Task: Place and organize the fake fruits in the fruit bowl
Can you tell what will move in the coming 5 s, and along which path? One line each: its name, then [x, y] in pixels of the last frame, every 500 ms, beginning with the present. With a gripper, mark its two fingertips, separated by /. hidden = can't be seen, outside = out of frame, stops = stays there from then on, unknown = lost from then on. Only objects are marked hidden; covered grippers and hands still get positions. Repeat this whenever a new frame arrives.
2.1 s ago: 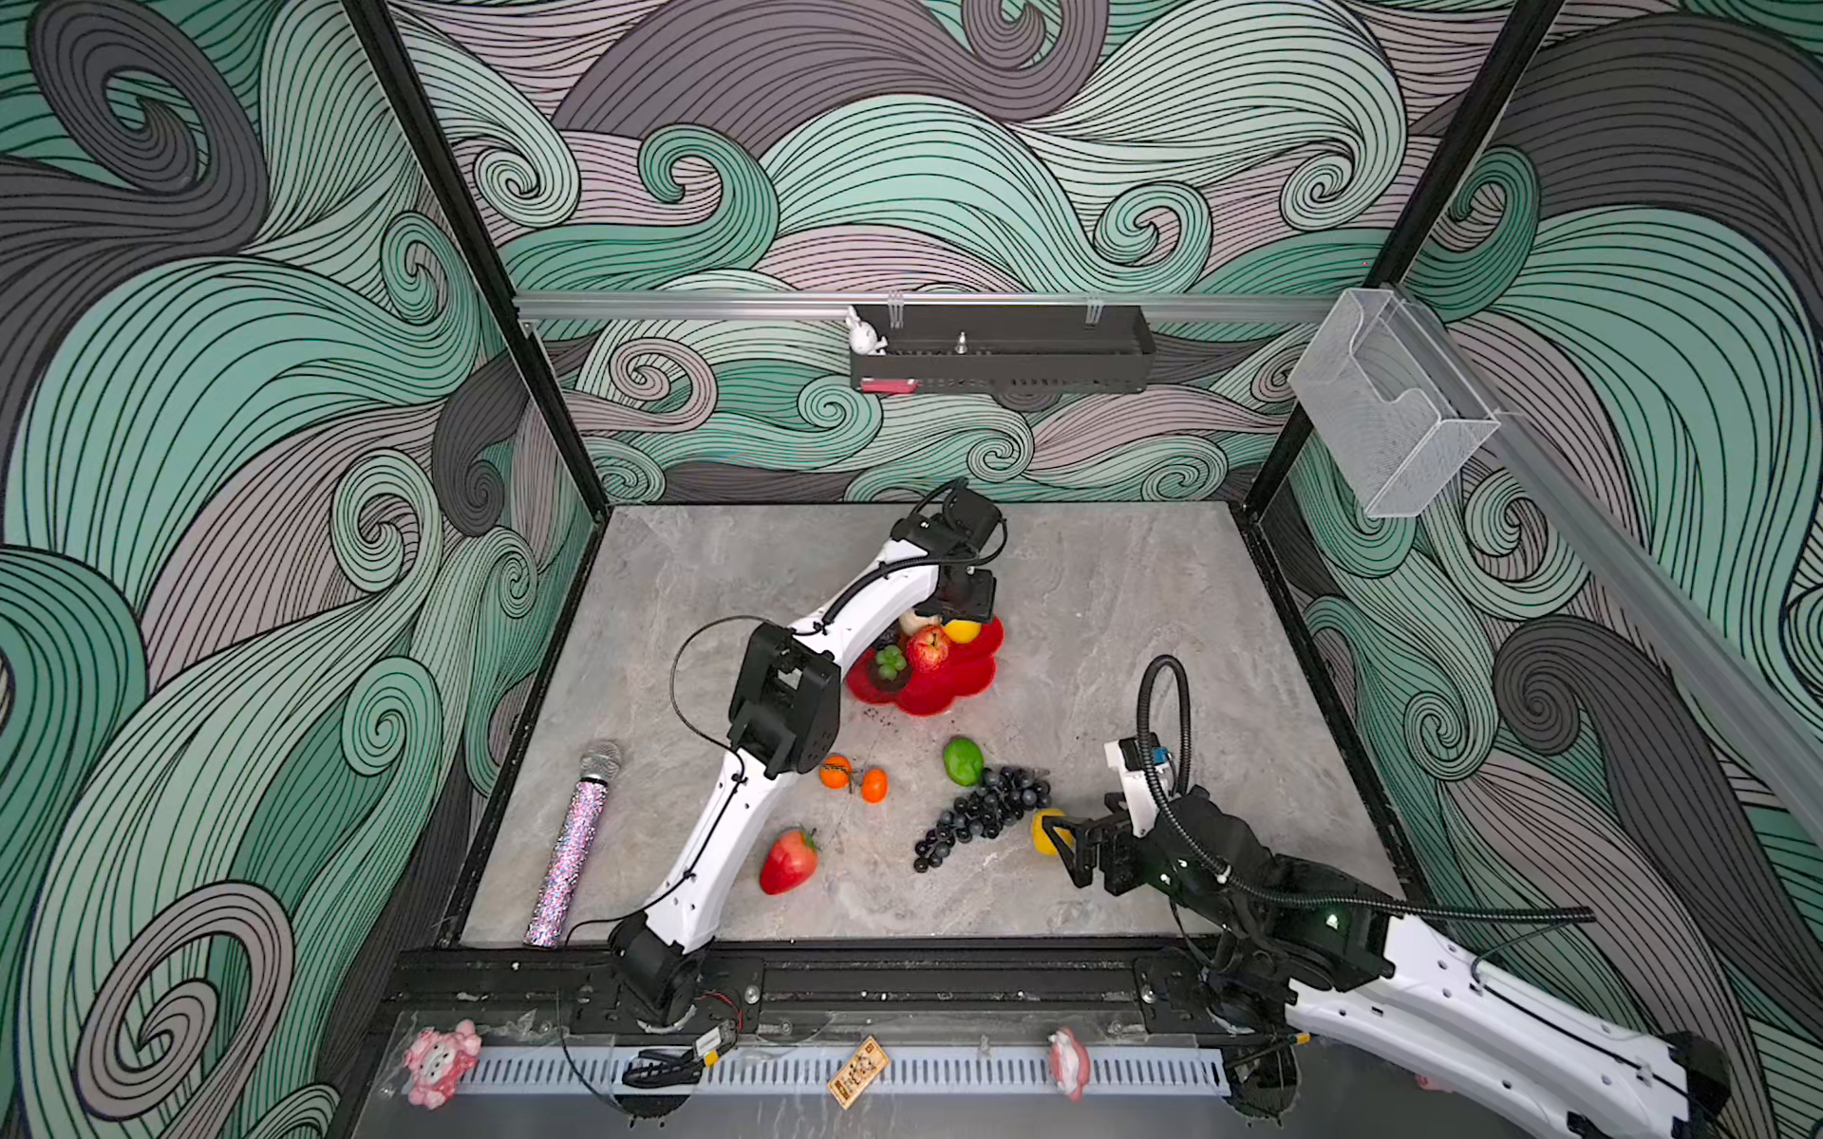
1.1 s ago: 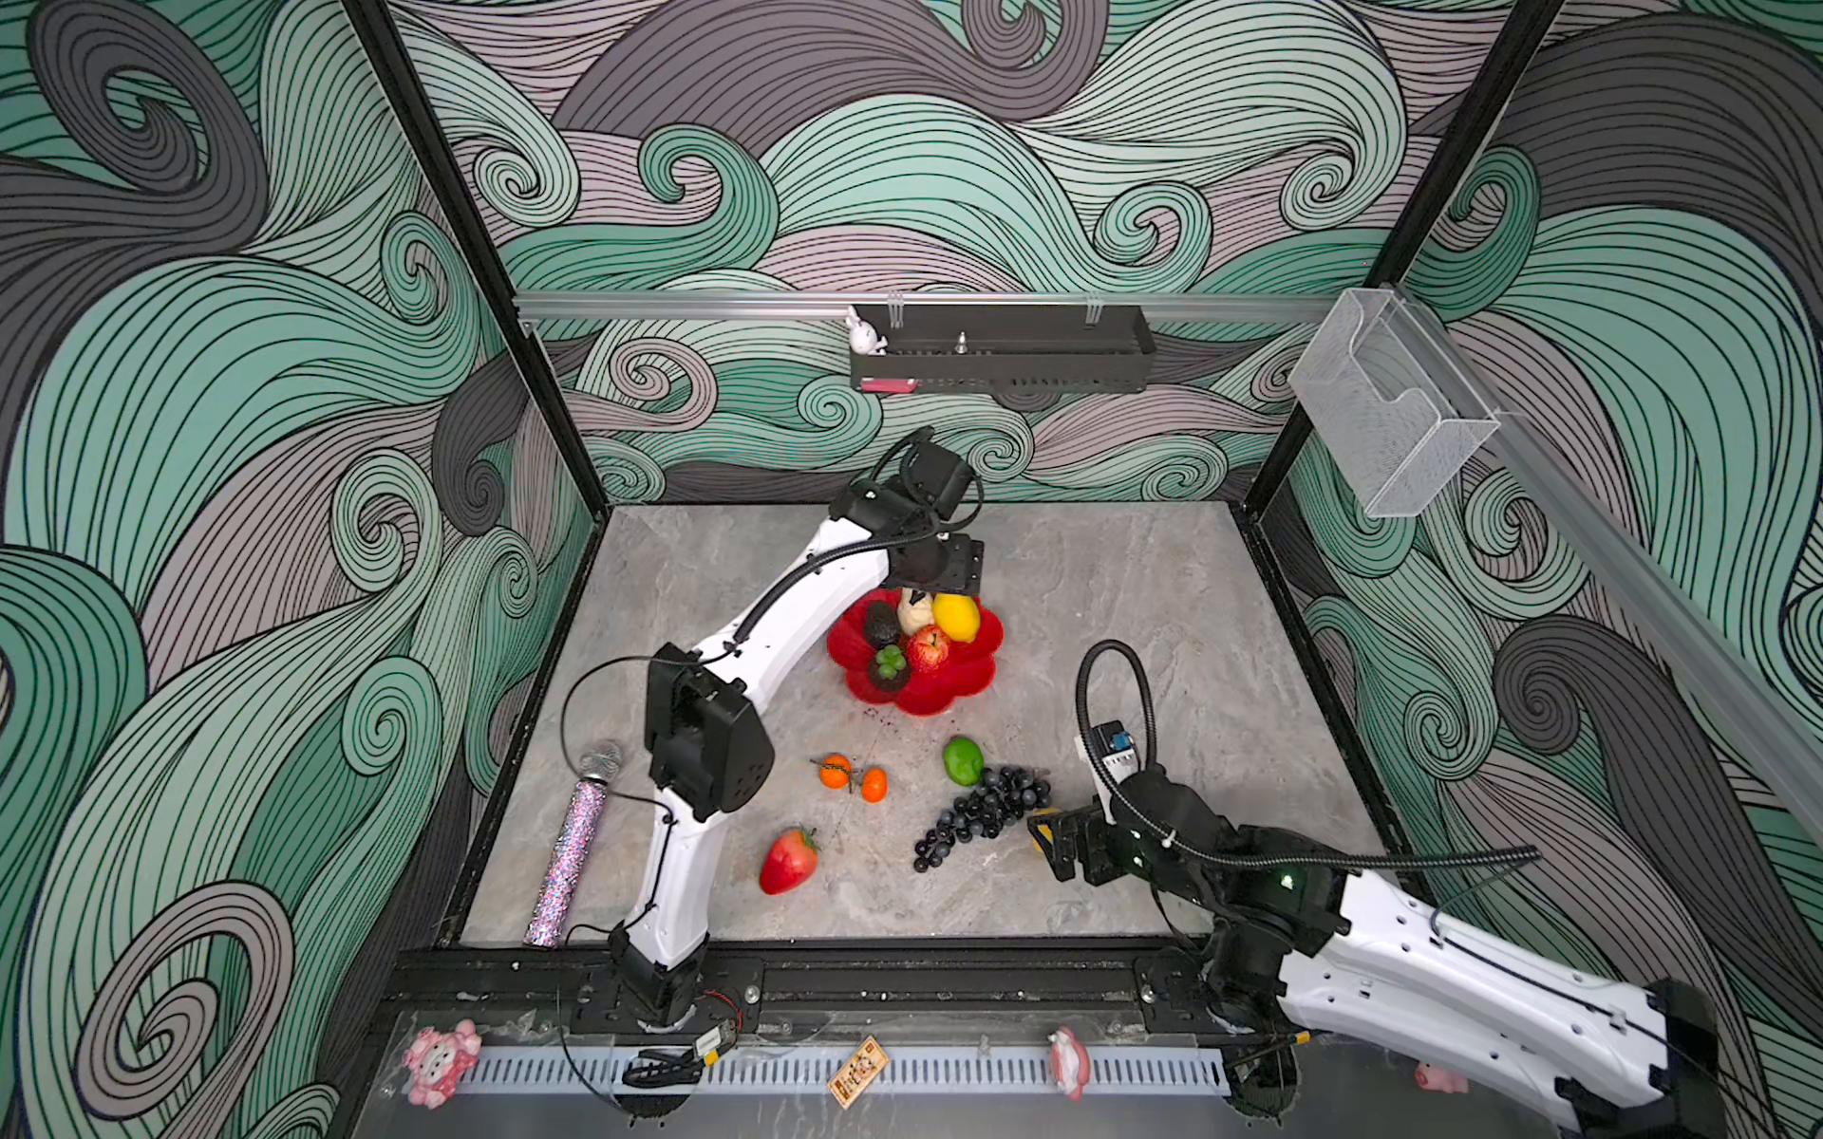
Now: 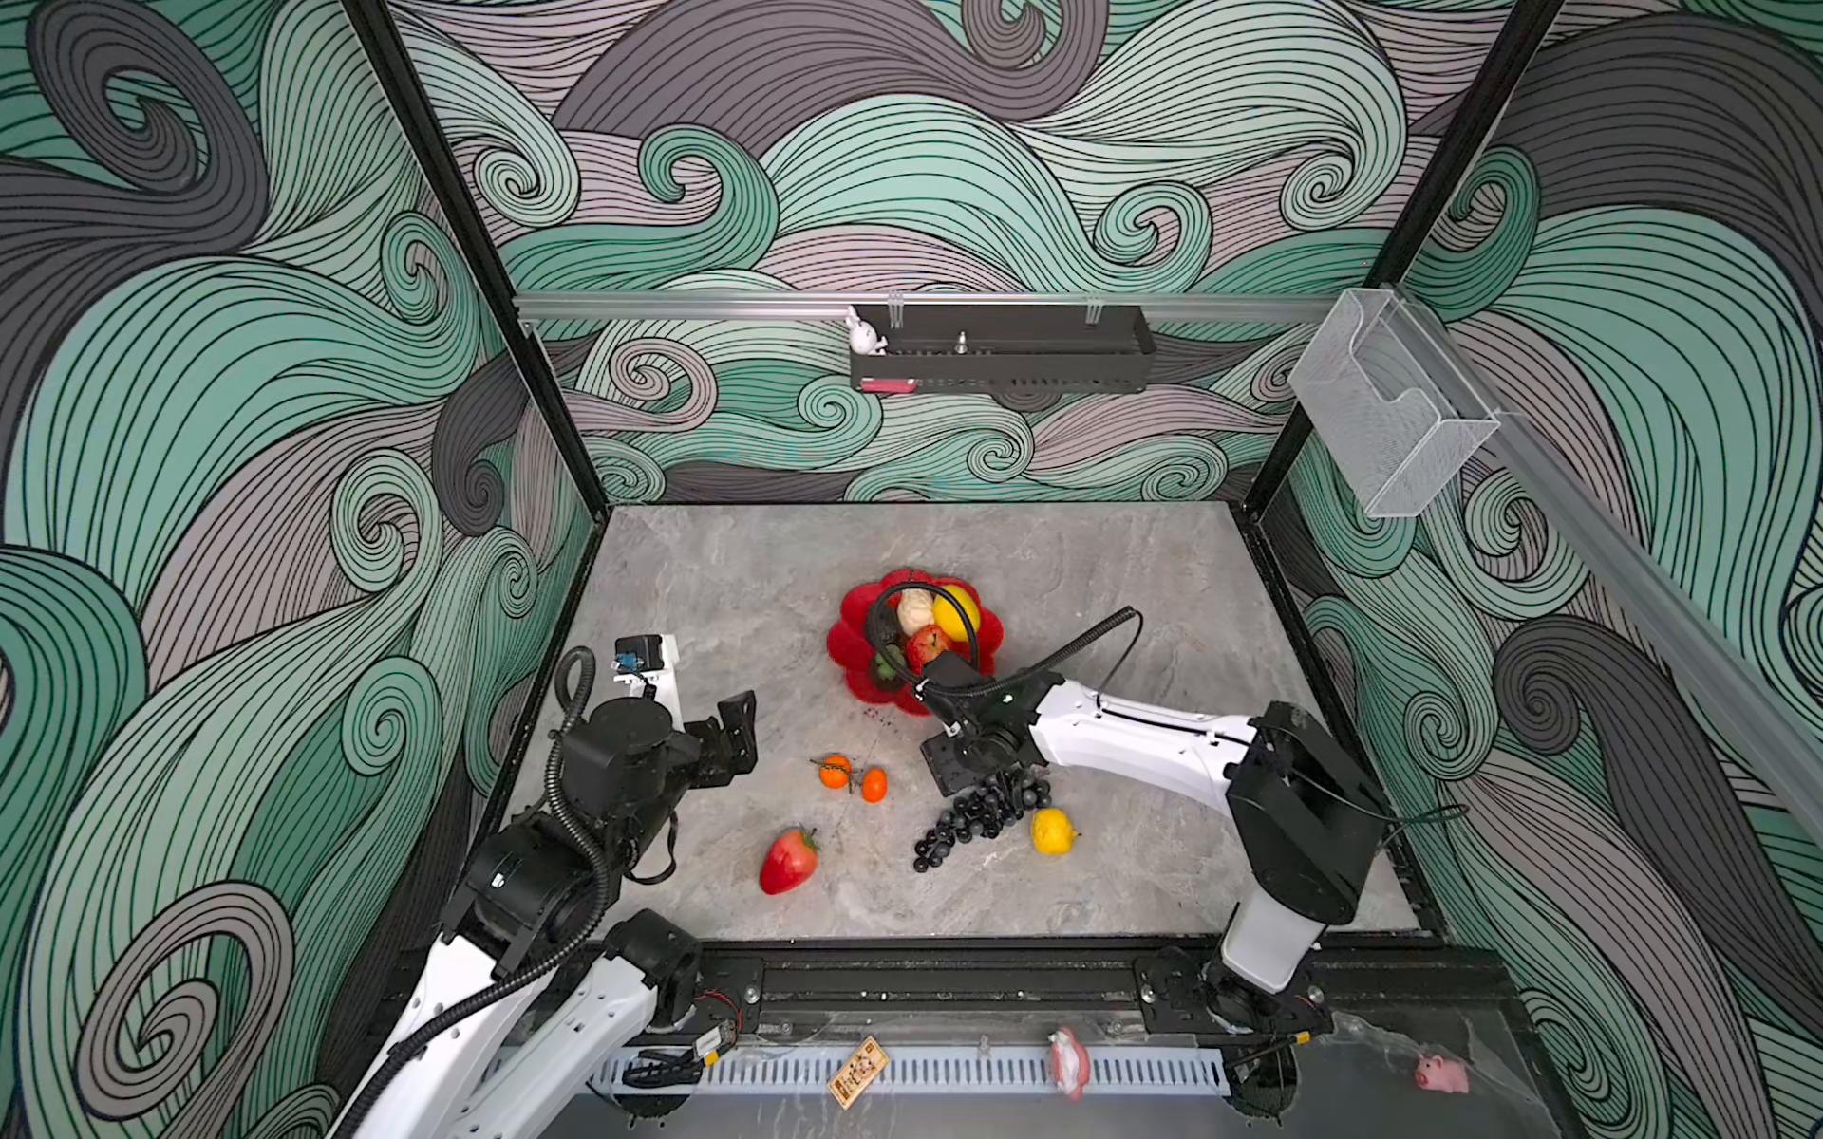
green lime: hidden hidden hidden hidden [926, 735] [929, 719] [931, 703] [929, 700] [927, 697] [912, 688] hidden
robot's left gripper: [680, 705]/[753, 696] [670, 716]/[745, 708] [674, 716]/[749, 709] [771, 730]/[833, 726] [834, 741]/[883, 725] [858, 740]/[900, 736] [891, 719]/[938, 740] [909, 702]/[950, 723] [918, 701]/[945, 715] [905, 698]/[933, 711] [878, 625]/[908, 630]
robot's right gripper: [938, 771]/[981, 750] [943, 766]/[978, 748] [946, 764]/[974, 750] [933, 744]/[958, 728] [916, 744]/[940, 729] [922, 708]/[946, 705] [927, 692]/[946, 702] [925, 693]/[940, 708] [922, 690]/[937, 707] [929, 689]/[962, 723] [1024, 719]/[1065, 747]

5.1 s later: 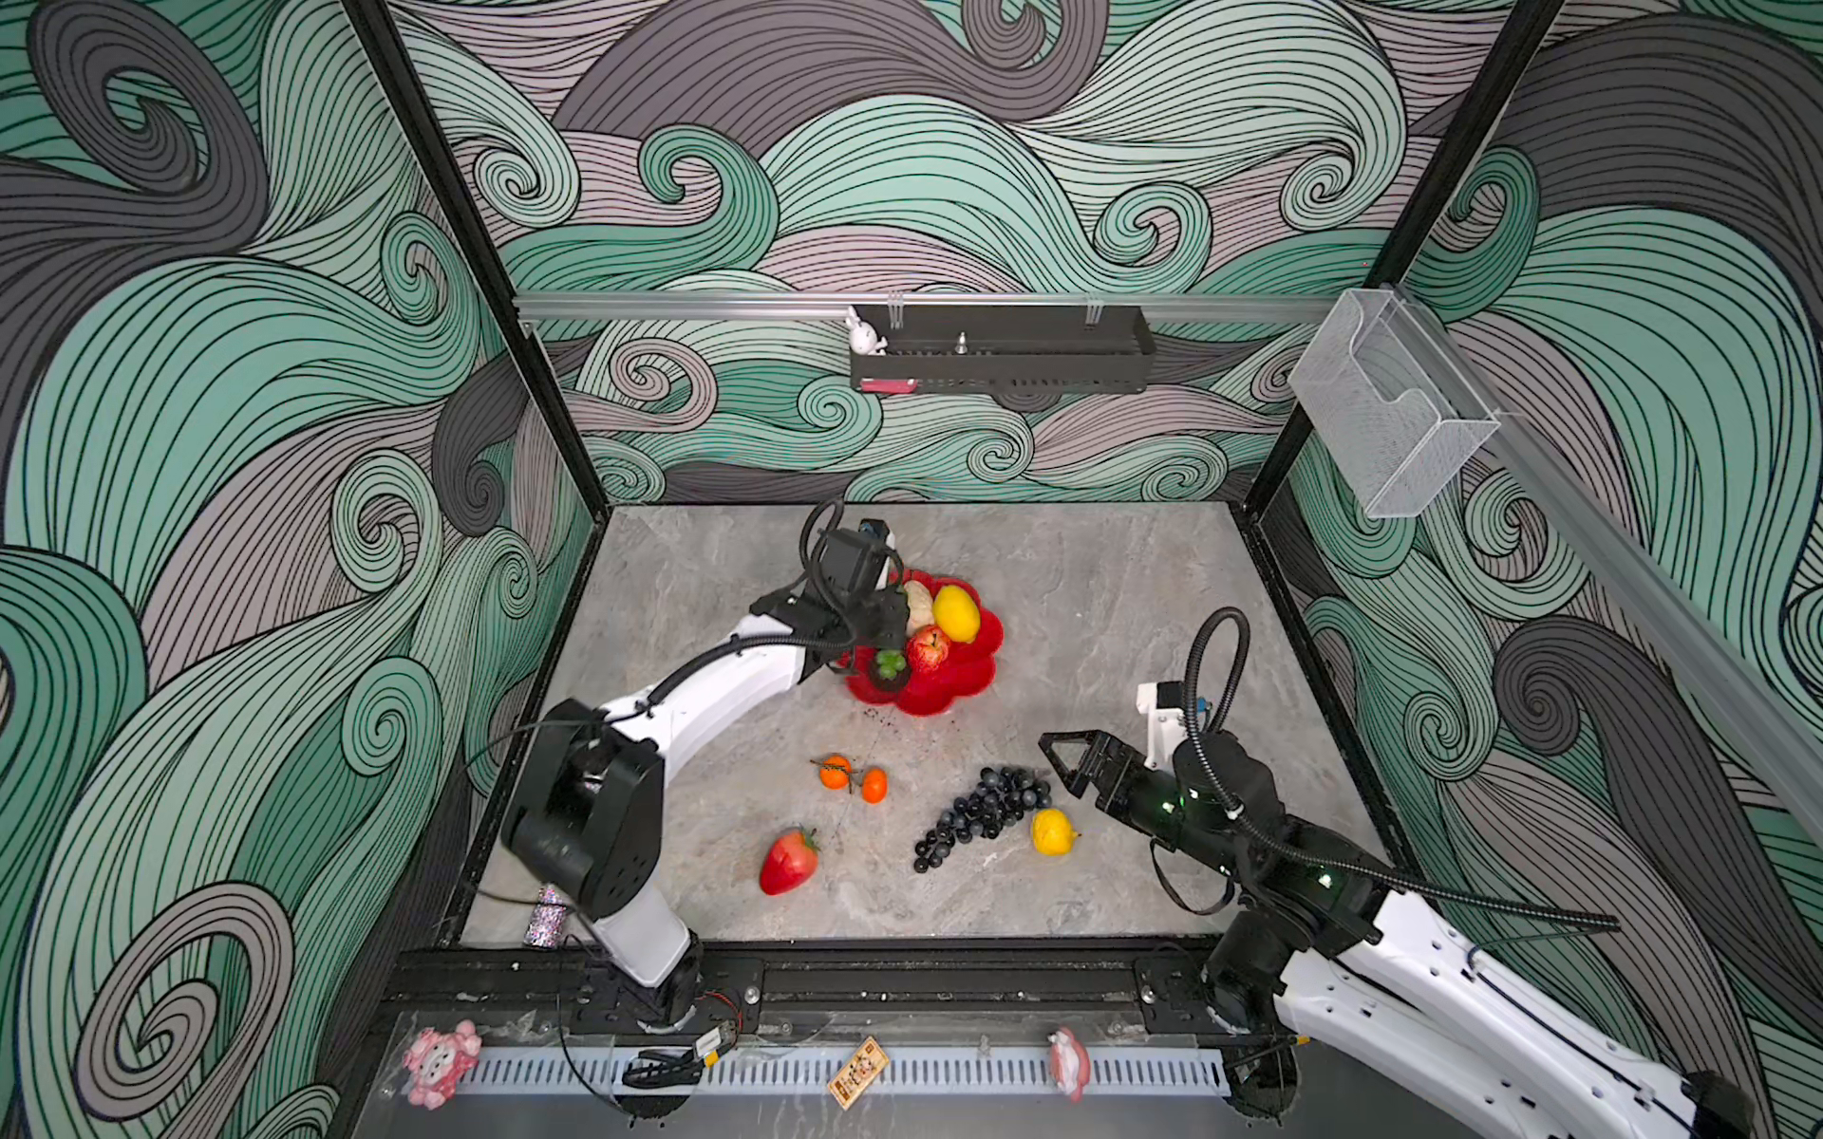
robot's left gripper: [875, 609]/[904, 613] [884, 602]/[911, 604] [876, 594]/[902, 595] [877, 601]/[908, 602] [860, 596]/[903, 597] [778, 706]/[831, 698] [750, 831]/[828, 822] [756, 863]/[833, 857] [778, 871]/[843, 872] [783, 868]/[826, 869] [857, 793]/[895, 808]
robot's right gripper: [1042, 740]/[1085, 764] [1067, 779]/[1112, 801] [1066, 781]/[1112, 802] [1065, 782]/[1112, 804] [1064, 782]/[1112, 804] [1059, 788]/[1109, 805] [1056, 791]/[1106, 806] [1055, 792]/[1105, 807] [1055, 793]/[1105, 808] [1056, 793]/[1106, 808] [1047, 791]/[1089, 801]

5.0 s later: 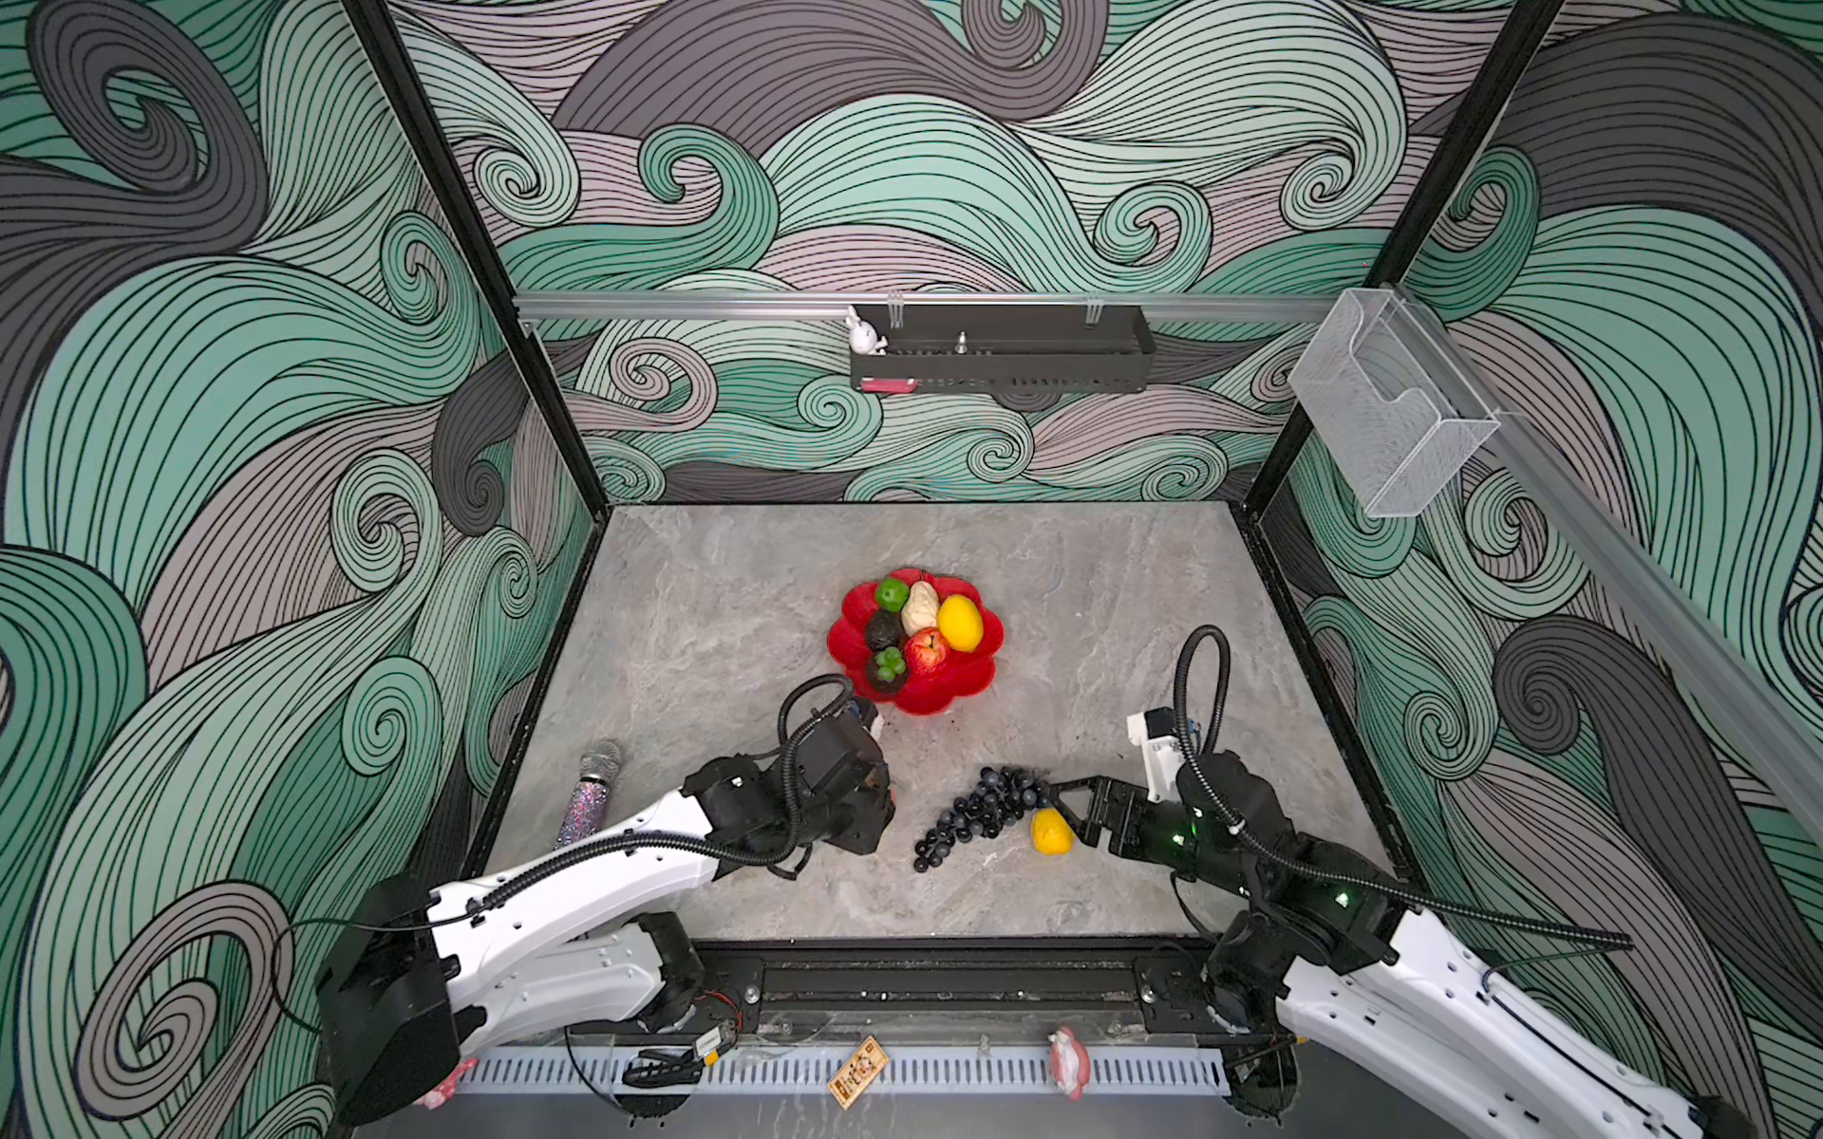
red strawberry: hidden [949, 757] [983, 786] [992, 796] [994, 797] [995, 798] [996, 789] [988, 741] [974, 674] stops
robot's left gripper: [850, 800]/[889, 813] [933, 753]/[964, 781] [968, 781]/[995, 813] [979, 790]/[1004, 824] [979, 794]/[1004, 828] [981, 796]/[1005, 831] [977, 790]/[1007, 832] [860, 726]/[926, 771] [702, 715]/[785, 733] [671, 724]/[753, 736] [673, 725]/[755, 737]
robot's right gripper: [1049, 792]/[1092, 803] [1031, 774]/[1056, 777] [1016, 772]/[1030, 773] [1002, 776]/[1013, 776] [1003, 776]/[1014, 777] [1002, 781]/[1008, 781] [1004, 780]/[1006, 780] [991, 716]/[993, 716] [979, 652]/[982, 652] [969, 644]/[971, 644] [975, 633]/[979, 634]

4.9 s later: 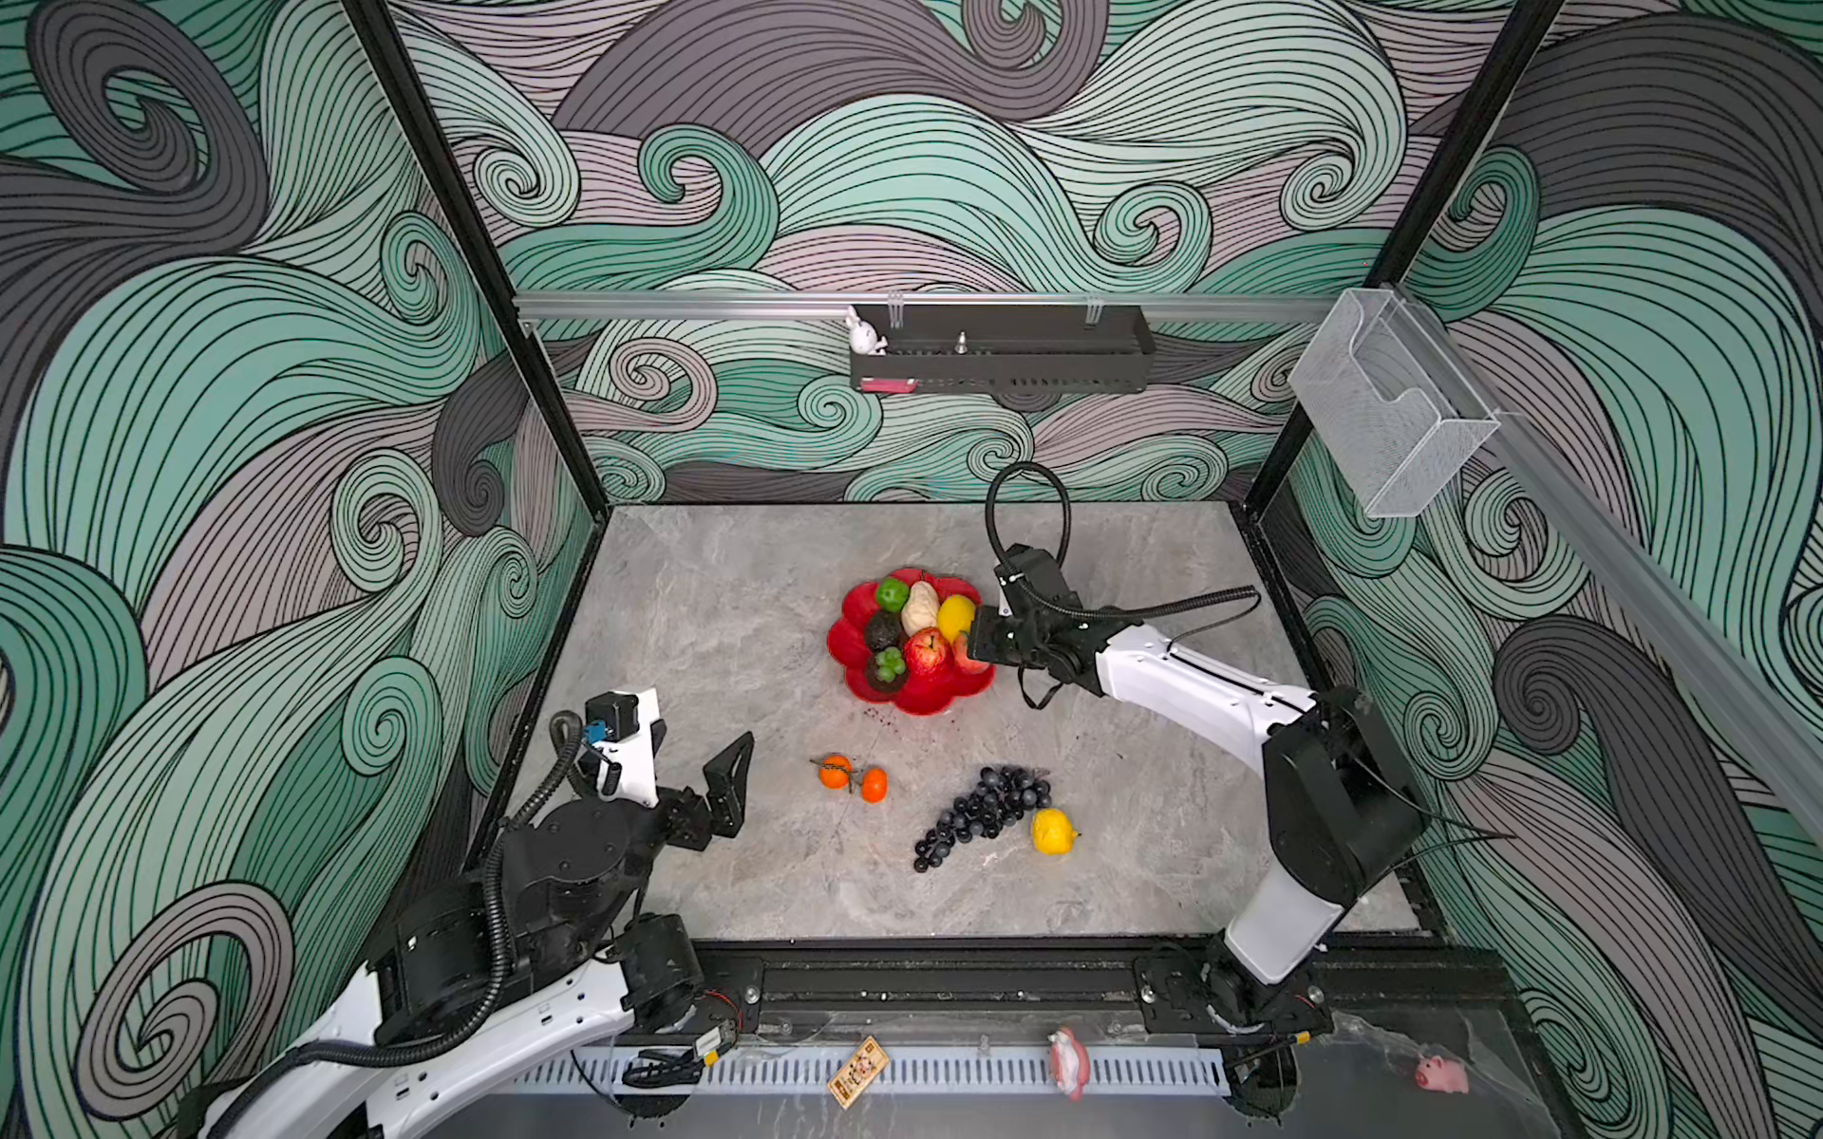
small yellow lemon: [1051, 831] [1051, 831] [1051, 831] [1051, 831] [1051, 831] [1051, 831] hidden hidden [1057, 831] [1004, 768] [991, 756]
robot's left gripper: [672, 724]/[755, 737] [673, 725]/[756, 737] [691, 724]/[775, 737] [822, 756]/[889, 795] [994, 824]/[1031, 872] [1033, 819]/[1056, 874] [1041, 806]/[1064, 867] [1050, 819]/[1068, 872] [1039, 823]/[1056, 864] [987, 743]/[1015, 775] [983, 744]/[1010, 776]
robot's right gripper: [974, 633]/[978, 633] [972, 638]/[982, 641] [979, 635]/[1001, 639] [1061, 709]/[1102, 713] [1176, 733]/[1230, 737] [1251, 748]/[1309, 749] [1237, 756]/[1296, 756] [1228, 759]/[1285, 760] [1217, 761]/[1274, 763] [1122, 767]/[1175, 770] [1015, 765]/[1053, 780]

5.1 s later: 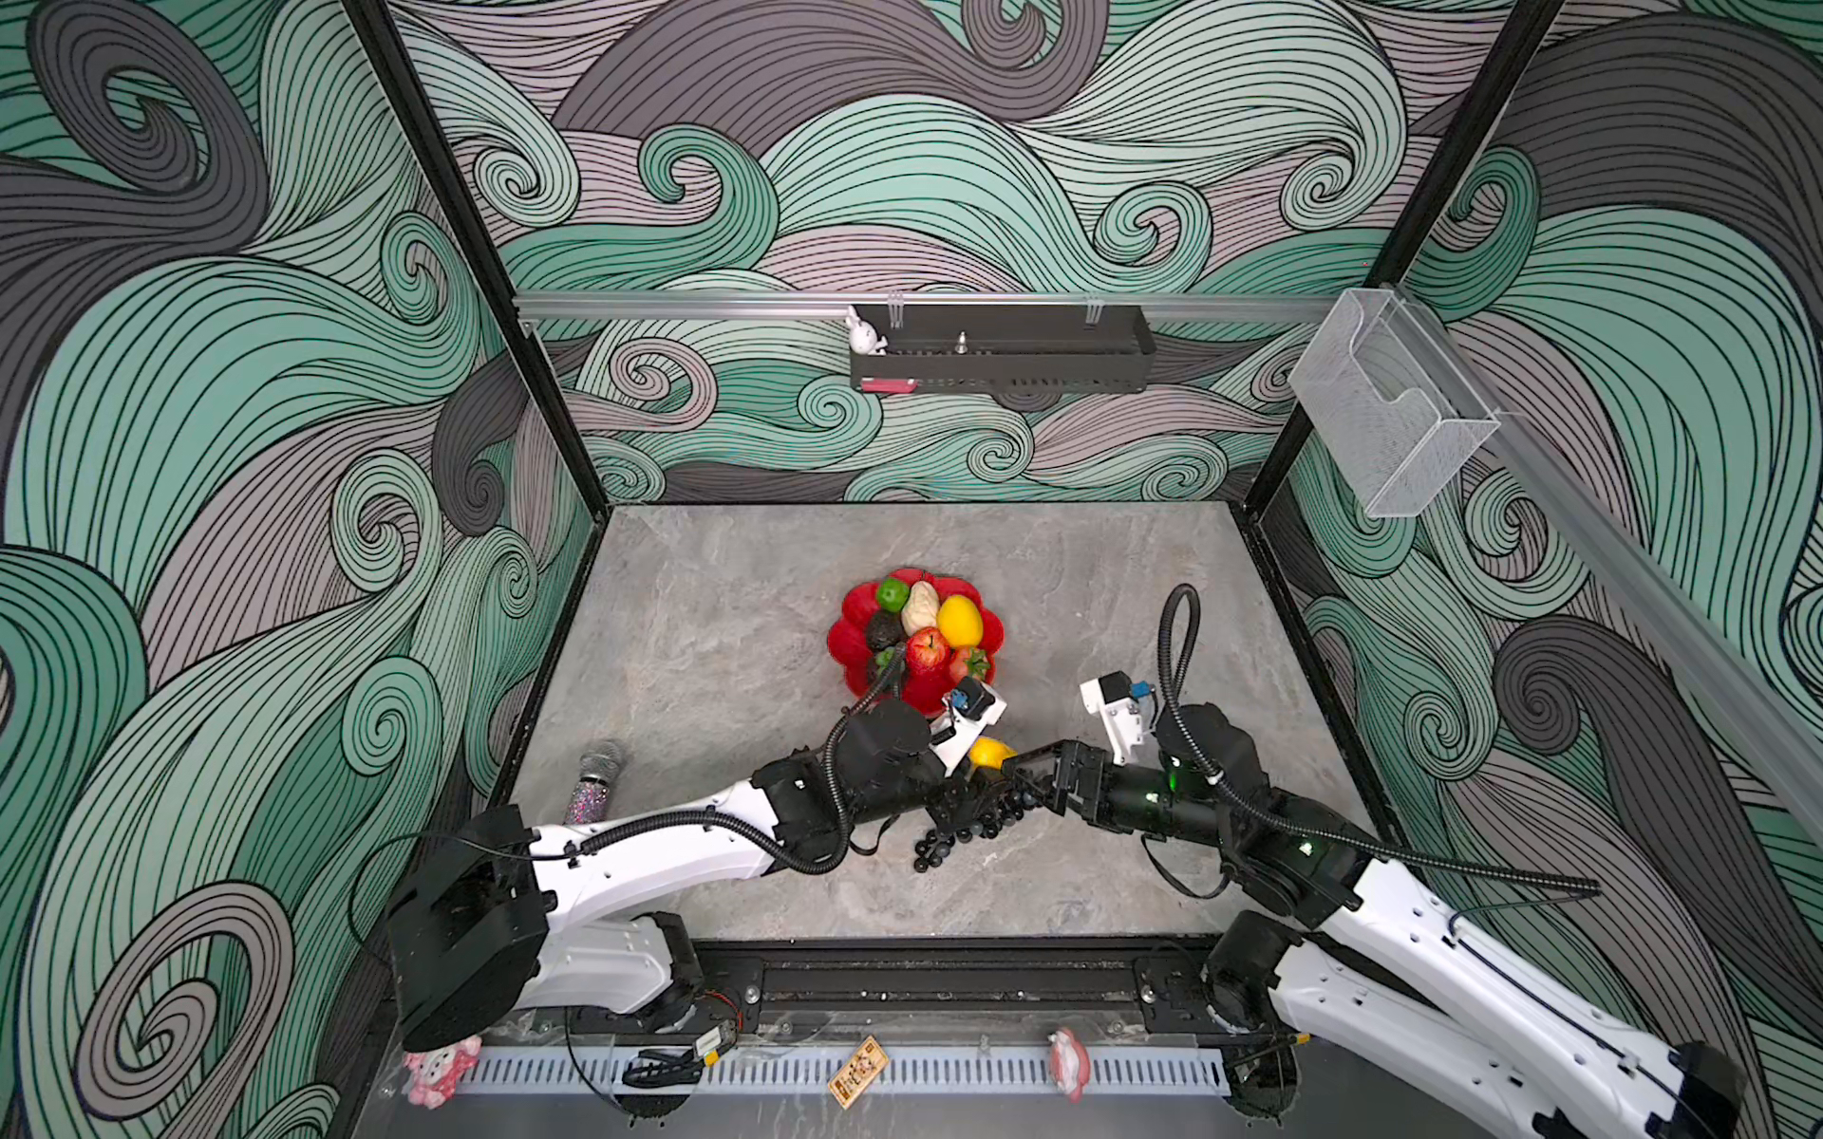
small yellow lemon: [991, 757] [1003, 760] [1008, 760] [1005, 748] [980, 700] hidden hidden hidden [852, 646] stops
robot's left gripper: [987, 746]/[1014, 778] [1002, 749]/[1027, 784] [1008, 748]/[1031, 784] [976, 721]/[1018, 777] [776, 690]/[845, 716] [666, 710]/[744, 724] [655, 715]/[733, 727] [649, 716]/[727, 729] [649, 716]/[726, 728] [687, 713]/[764, 727] [757, 733]/[826, 747]
robot's right gripper: [1004, 767]/[1042, 782] [991, 754]/[1020, 776] [984, 751]/[1002, 768] [990, 739]/[1011, 749] [939, 683]/[971, 681] [872, 651]/[903, 643] [840, 632]/[870, 623] [838, 643]/[872, 630] [831, 641]/[877, 625] [855, 607]/[911, 586] [992, 716]/[1051, 690]

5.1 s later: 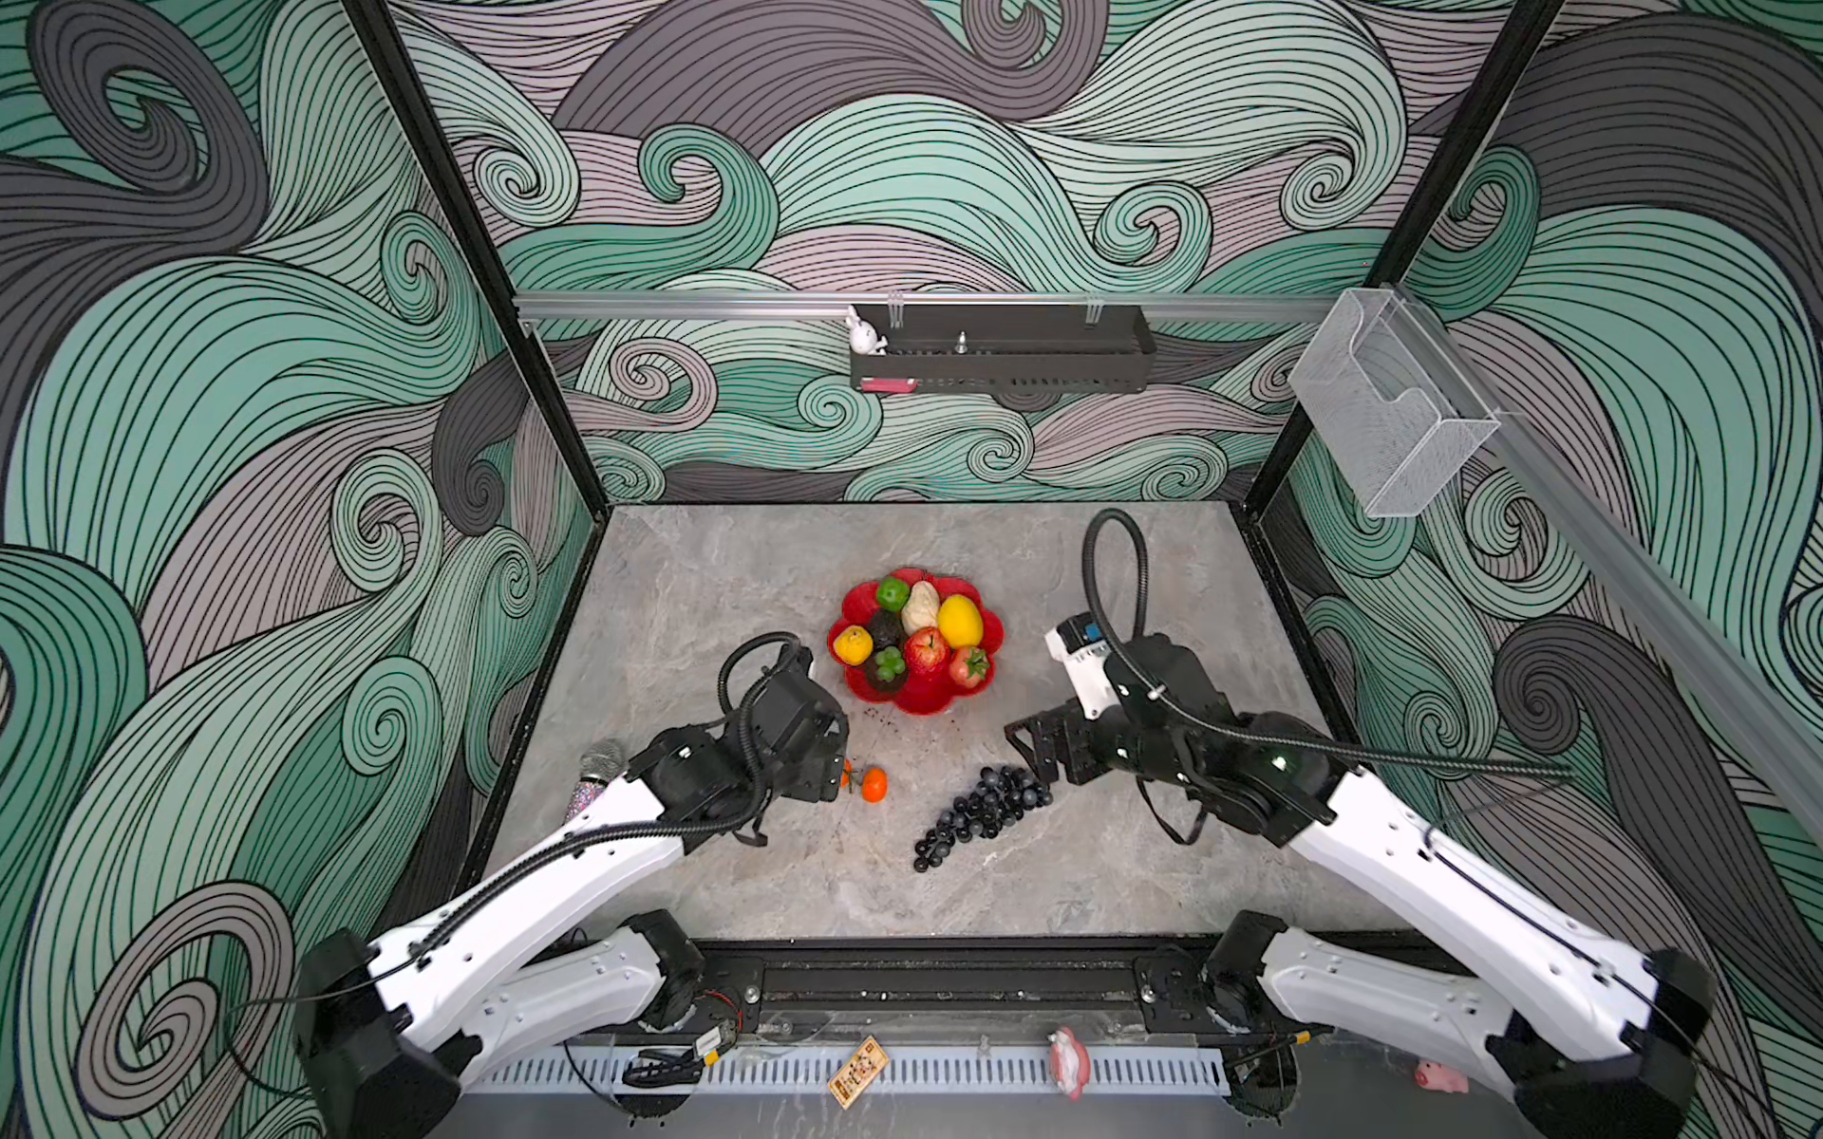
pair of small oranges on a stem: [852, 777] [851, 778] [849, 781] [849, 783] [850, 783] [851, 781] [858, 779] [877, 782] [872, 775] [899, 728] [931, 635]
robot's left gripper: [765, 739]/[832, 751] [810, 758]/[870, 758] [814, 754]/[872, 755] [800, 788]/[847, 790] [793, 787]/[837, 791] [787, 785]/[825, 794] [813, 783]/[843, 792] [833, 796]/[849, 801] [847, 812]/[849, 813] [862, 794]/[864, 795] [896, 681]/[899, 681]
robot's right gripper: [1008, 732]/[1067, 707] [1058, 805]/[1115, 790] stops

